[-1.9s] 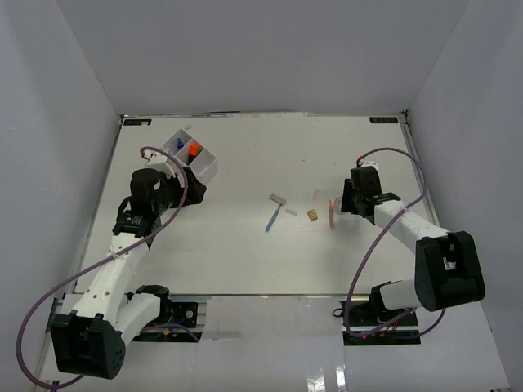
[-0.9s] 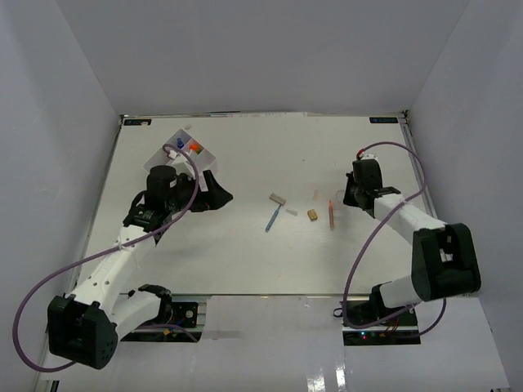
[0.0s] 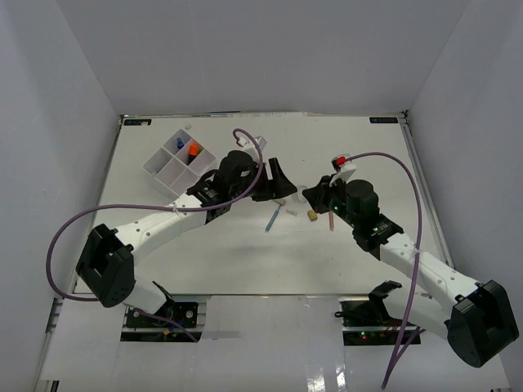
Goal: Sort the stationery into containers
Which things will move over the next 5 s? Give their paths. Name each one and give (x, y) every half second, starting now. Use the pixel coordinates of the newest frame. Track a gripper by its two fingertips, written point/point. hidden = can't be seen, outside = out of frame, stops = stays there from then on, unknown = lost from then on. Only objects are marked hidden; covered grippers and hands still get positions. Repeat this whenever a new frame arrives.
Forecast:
small yellow eraser: (312, 215) (312, 215) (312, 215) (312, 215) (312, 215) hidden hidden hidden hidden hidden (267, 194)
robot's left gripper: (279, 191)/(296, 189) (288, 192)/(300, 191) (293, 191)/(296, 191) (239, 160)/(243, 160) (198, 147)/(203, 147) (199, 155)/(204, 155) (190, 156)/(207, 156) (176, 149)/(202, 148) (187, 167)/(211, 166) (216, 178)/(235, 176) (249, 190)/(264, 189)
robot's right gripper: (304, 191)/(305, 190) (301, 193)/(302, 193) (299, 191)/(300, 191) (296, 193)/(320, 188) (299, 198)/(323, 190) (300, 203)/(324, 193) (302, 213)/(324, 205) (308, 219)/(321, 215) (310, 217)/(316, 214) (287, 206)/(292, 203) (265, 197)/(270, 193)

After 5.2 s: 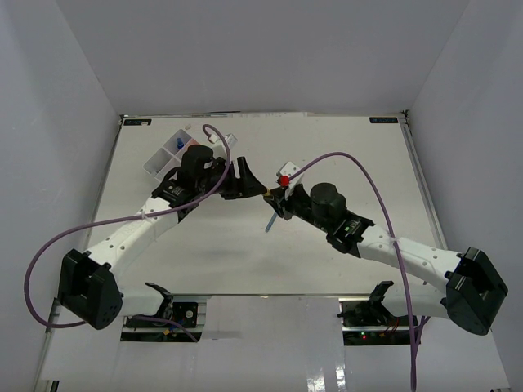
small yellow eraser: (267, 194) (250, 188) (233, 182) hidden (189, 186) (189, 186) (189, 186) (189, 186) (189, 186) hidden hidden
beige rectangular eraser: hidden hidden (278, 198) (278, 198) (278, 198) (278, 198) hidden (277, 198) (269, 198) (249, 197) (233, 195)
robot's left gripper: (253, 191)/(267, 190) (265, 189)/(266, 189) (235, 179)/(237, 179) (176, 175)/(178, 174) (171, 181)/(180, 177) (168, 181)/(189, 174) (167, 177)/(190, 170) (168, 177)/(191, 170) (180, 178)/(201, 172) (216, 187)/(231, 182) (221, 188)/(232, 185)
robot's right gripper: (264, 196)/(269, 191) (263, 195)/(267, 190) (262, 207)/(283, 187) (278, 207)/(299, 191) (279, 210)/(301, 194) (283, 204)/(298, 192) (278, 200)/(290, 189) (277, 204)/(284, 197) (274, 199)/(276, 197) (232, 197)/(234, 193) (232, 196)/(234, 192)

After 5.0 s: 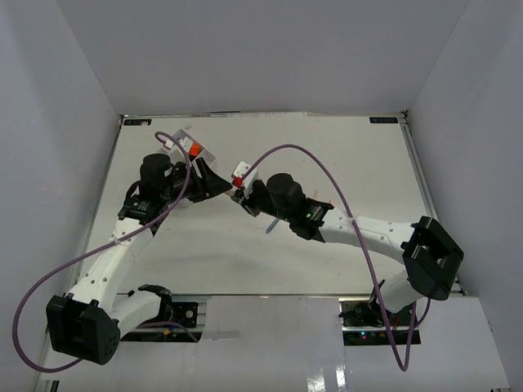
beige rectangular eraser: (233, 195) (234, 195) (234, 194) (217, 186) (191, 182) (184, 184) (185, 185) (185, 185) (185, 185) (185, 185) hidden
slim orange highlighter pen: (331, 215) (331, 215) (331, 215) (331, 215) (331, 215) (331, 215) hidden hidden hidden hidden (277, 187)
robot's left gripper: (221, 188)/(232, 185) (223, 189)/(232, 186) (229, 189)/(230, 188) (214, 181)/(216, 181) (183, 174)/(185, 173) (177, 174)/(183, 171) (172, 174)/(187, 169) (170, 171)/(192, 164) (171, 171)/(193, 165) (179, 172)/(200, 165) (230, 187)/(246, 187)
robot's right gripper: (232, 196)/(234, 192) (233, 196)/(235, 193) (233, 196)/(235, 192) (242, 208)/(259, 186) (273, 219)/(293, 201) (278, 218)/(299, 201) (291, 215)/(315, 203) (328, 219)/(349, 219) (328, 224)/(340, 224) (331, 223)/(333, 223) (287, 202)/(289, 202)

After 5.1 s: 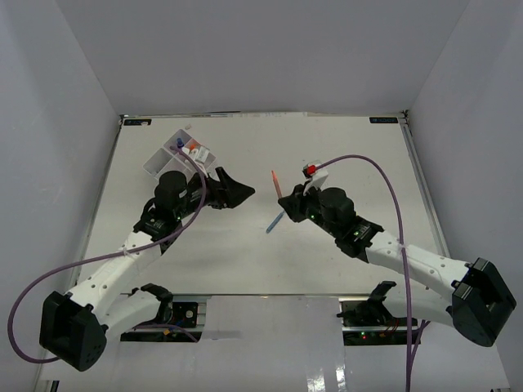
slim orange highlighter pen: (277, 187) (262, 179) (258, 180) (255, 182) (247, 182) (246, 200) (246, 200) (248, 201) (252, 203) stops
translucent orange pen cap: hidden hidden hidden hidden (316, 194) (316, 194) (316, 194) (316, 194) hidden (266, 175) (258, 177)
robot's left gripper: (238, 188)/(253, 189) (257, 179)/(270, 183) (266, 178)/(269, 180) (265, 182)/(267, 183) (256, 183)/(258, 184) (254, 199)/(256, 201) (254, 200)/(255, 202) (255, 200)/(256, 202) (262, 203)/(263, 205) stops
robot's right gripper: (280, 199)/(281, 198) (263, 192)/(264, 191) (258, 193)/(259, 192) (262, 198)/(280, 186) (301, 178)/(327, 177) (308, 187)/(323, 188) (312, 192)/(321, 192) (314, 192)/(317, 192) (284, 162)/(286, 161) (265, 168)/(266, 166) (257, 173)/(258, 171)

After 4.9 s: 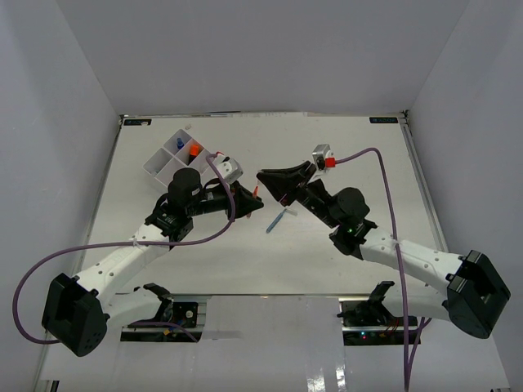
slim orange highlighter pen: (253, 202) (252, 202) (252, 203) (252, 203) (252, 201) (253, 197) (255, 191) (256, 189) stops
robot's left gripper: (263, 202)/(264, 204) (263, 203)/(264, 205) (262, 203)/(263, 205) (262, 203)/(263, 205) (263, 202)/(264, 204) (265, 196)/(266, 198) (268, 191)/(268, 193) (266, 188)/(267, 190) stops
robot's right gripper: (258, 172)/(260, 170) (255, 175)/(257, 173) (254, 176)/(256, 174) (254, 177)/(256, 175) (253, 177)/(255, 176) (254, 177)/(256, 175) (256, 173)/(258, 172) (255, 171)/(257, 170) (254, 180)/(260, 174) (260, 188)/(280, 168) (253, 166)/(268, 154)

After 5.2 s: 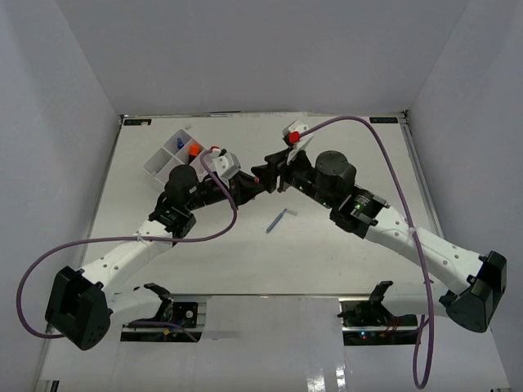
slim orange highlighter pen: (256, 185) (256, 185) (253, 186) (252, 184) (254, 180) (255, 175) (254, 175) (254, 176) (254, 180) (253, 194) (251, 198)
translucent orange pen cap: (257, 174) (257, 174) (256, 174) (254, 172) (256, 169) (258, 165) (256, 165) (255, 166) (254, 170) (253, 184) (252, 189)
robot's left gripper: (266, 184)/(267, 186) (266, 184)/(267, 186) (262, 184)/(263, 186) (260, 182)/(261, 184) (262, 176)/(263, 178) (263, 172)/(264, 174) (261, 171)/(263, 173) (262, 175)/(263, 177) (263, 178)/(264, 180) (262, 194)/(263, 197) (259, 199)/(260, 201)
robot's right gripper: (252, 167)/(264, 157) (253, 166)/(255, 164) (250, 168)/(252, 166) (249, 167)/(252, 165) (251, 163)/(254, 161) (252, 161)/(255, 159) (252, 161)/(254, 159) (249, 165)/(252, 163) (250, 168)/(252, 165) (249, 180)/(251, 177) (246, 185)/(248, 182)

